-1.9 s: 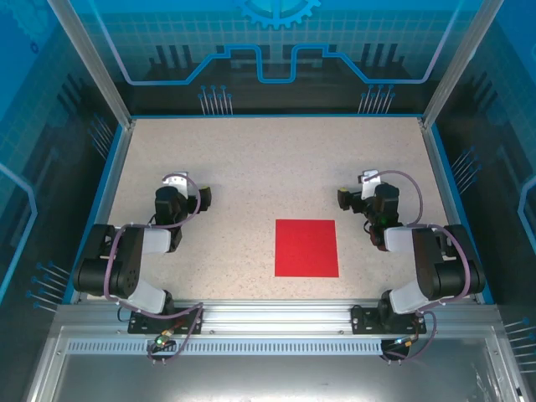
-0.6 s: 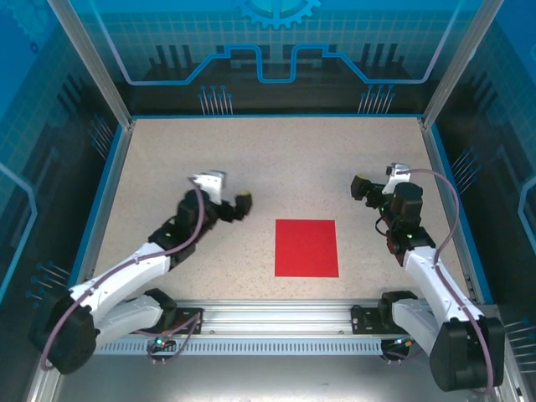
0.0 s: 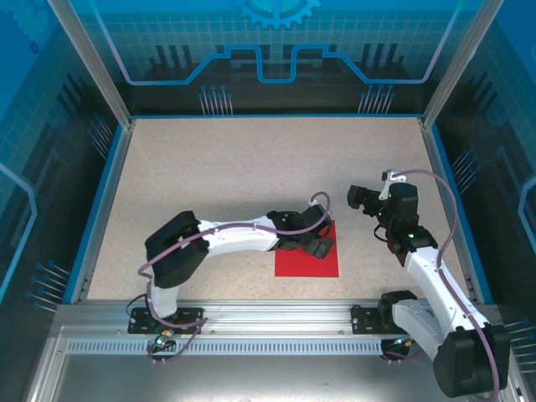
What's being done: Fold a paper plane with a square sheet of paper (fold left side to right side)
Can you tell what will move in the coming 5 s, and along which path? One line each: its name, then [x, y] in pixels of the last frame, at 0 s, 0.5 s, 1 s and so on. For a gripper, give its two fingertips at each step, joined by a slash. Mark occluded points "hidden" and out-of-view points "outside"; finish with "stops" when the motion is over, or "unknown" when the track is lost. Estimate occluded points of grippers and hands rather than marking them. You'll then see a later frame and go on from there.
red square paper sheet: [307, 248] [307, 248] [299, 231] [294, 221] [294, 221] [296, 220] [296, 220] [297, 210] [295, 203] [284, 204] [286, 201]
robot's left gripper: [298, 228]/[323, 244] [288, 232]/[312, 247] [281, 219]/[305, 232] [274, 209]/[298, 222] [273, 230]/[297, 234] [276, 234]/[294, 236] [275, 233]/[292, 234] [251, 220]/[268, 217] [243, 199]/[257, 199] [256, 196]/[263, 201] [262, 200]/[262, 200]
robot's right gripper: [355, 188]/[383, 194] [355, 188]/[383, 194] [354, 189]/[383, 194] [337, 191]/[364, 194] [302, 199]/[328, 198] [298, 205]/[322, 203] [297, 212]/[310, 211] [295, 216]/[300, 215] [297, 201]/[299, 200] [289, 205]/[289, 203] [298, 192]/[310, 187]

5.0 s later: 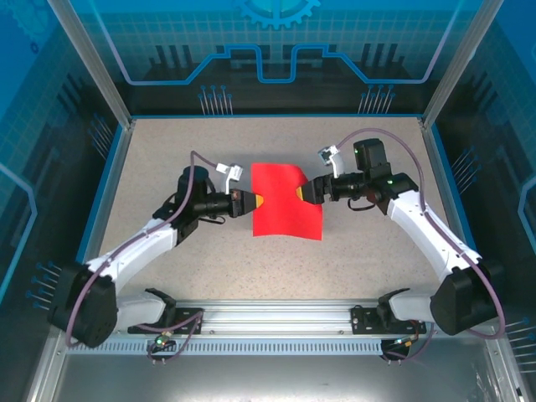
red square paper sheet: [286, 201] [281, 213] [285, 213] [288, 213] [289, 213] stops
robot's left gripper: [262, 200]/[262, 200] [262, 210]/[262, 210] [258, 212]/[259, 212] [277, 206]/[289, 203] [283, 209]/[289, 207] [283, 209]/[288, 207] [275, 207]/[285, 204] [276, 213]/[287, 210] stops
robot's right gripper: [298, 192]/[310, 187] [304, 205]/[311, 205] [299, 220]/[302, 220] [298, 220]/[301, 220] [300, 205]/[306, 207] [294, 209]/[297, 211] [299, 209]/[299, 209] [304, 215]/[304, 215] [307, 211]/[315, 212] [315, 204]/[325, 206] [315, 205]/[325, 206]

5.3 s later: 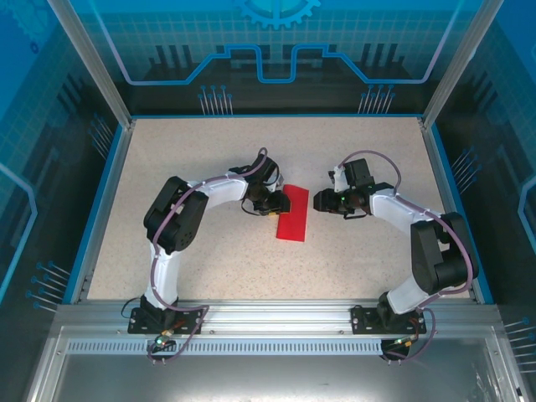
robot's right gripper: [315, 205]/[325, 206] [310, 213]/[313, 213] [304, 217]/[306, 217] [303, 218]/[305, 219] [303, 219]/[305, 219] [303, 219]/[305, 219] [303, 219]/[306, 219] [304, 219]/[306, 219] [303, 219]/[305, 219] [303, 218]/[305, 219] [296, 199]/[298, 199]

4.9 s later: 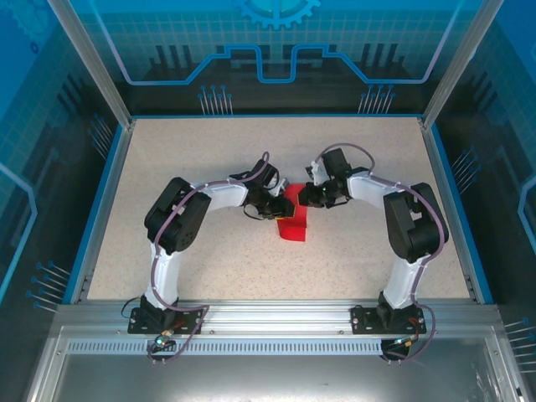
robot's left gripper: [287, 218]/[293, 217] [286, 219]/[292, 219] [285, 236]/[291, 236] [284, 246]/[290, 247] [290, 230]/[296, 230] [289, 243]/[295, 244] [282, 238]/[288, 239] [287, 228]/[293, 228] [287, 228]/[293, 227] [287, 228]/[293, 227] [287, 215]/[294, 214]
robot's right gripper: [299, 203]/[301, 203] [295, 204]/[296, 204] [294, 206]/[296, 206] [294, 206]/[296, 206] [294, 206]/[296, 206] [294, 206]/[296, 206] [294, 206]/[296, 206] [294, 206]/[296, 206] [299, 199]/[305, 200] [302, 231]/[304, 231] [304, 233]/[305, 234]

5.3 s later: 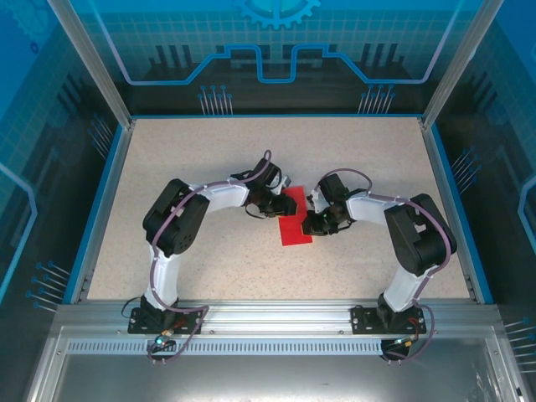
robot's left gripper: [287, 214]/[294, 214] [286, 214]/[292, 213] [283, 202]/[291, 201] [284, 192]/[291, 190] [276, 187]/[285, 185] [283, 212]/[292, 211] [287, 225]/[295, 224] stops
robot's right gripper: [304, 234]/[305, 234] [305, 234]/[306, 234] [304, 234]/[305, 234] [304, 234]/[305, 234] [303, 235]/[306, 235] [311, 222]/[322, 223] [314, 223]/[326, 226] [312, 223]/[324, 226] [310, 227]/[318, 230] [306, 233]/[316, 237] [305, 234]/[315, 237]

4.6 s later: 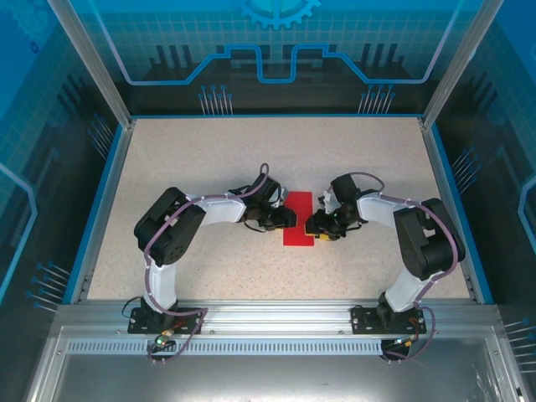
robot's left gripper: [286, 227]/[295, 226] [286, 227]/[295, 226] [286, 227]/[295, 226] [286, 227]/[295, 226] [279, 223]/[293, 222] [294, 235]/[310, 246] [304, 235]/[321, 250] [300, 233]/[311, 244] [306, 237]/[306, 237] [303, 237]/[303, 237] [295, 230]/[295, 230]
robot's right gripper: [306, 234]/[316, 237] [305, 233]/[315, 237] [302, 234]/[311, 237] [302, 230]/[311, 234] [301, 217]/[308, 222] [297, 204]/[305, 209] [297, 204]/[304, 209] [297, 204]/[304, 209] [298, 204]/[305, 209] [298, 191]/[310, 198] [315, 203]/[325, 206]

